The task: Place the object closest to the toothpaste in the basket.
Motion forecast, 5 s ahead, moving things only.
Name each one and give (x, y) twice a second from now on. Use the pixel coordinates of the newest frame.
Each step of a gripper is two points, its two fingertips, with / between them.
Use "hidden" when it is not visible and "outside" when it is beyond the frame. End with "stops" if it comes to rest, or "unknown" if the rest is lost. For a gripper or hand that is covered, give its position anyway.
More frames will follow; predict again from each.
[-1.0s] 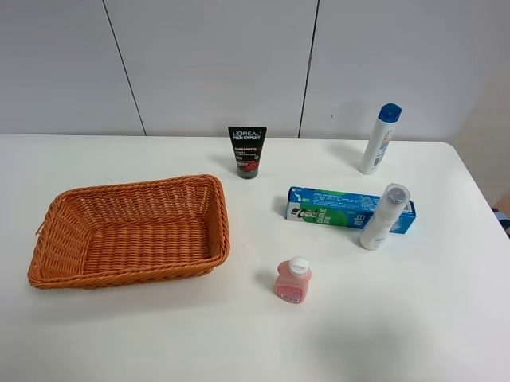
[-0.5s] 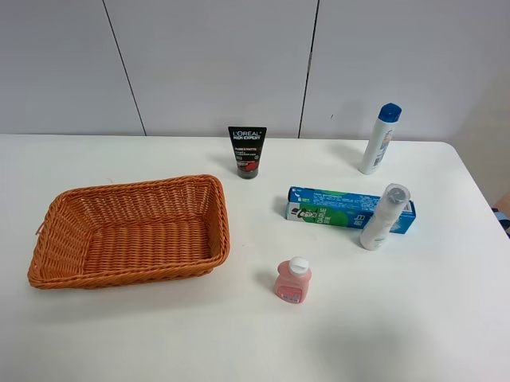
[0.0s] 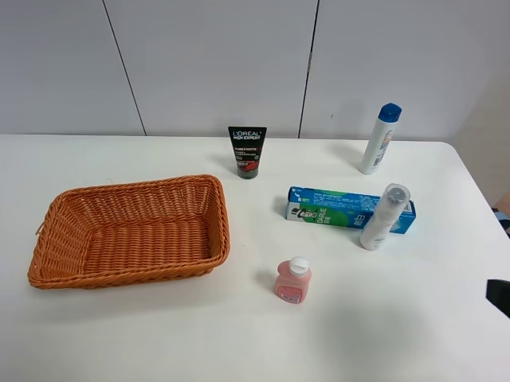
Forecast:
white bottle with clear cap: (384, 217) (384, 217) (384, 217) (384, 217) (383, 217) (375, 191) (317, 143) (208, 149) (172, 190) (160, 228) (139, 253)
black robot gripper: (487, 297)/(488, 281) (449, 276)/(446, 257) (411, 255)/(404, 232) (374, 234)/(361, 208) (364, 229)/(356, 210) (355, 200)/(353, 187) (296, 153)/(297, 136) (177, 159)/(187, 137) (139, 177)/(151, 150) (125, 142)/(134, 119) outside

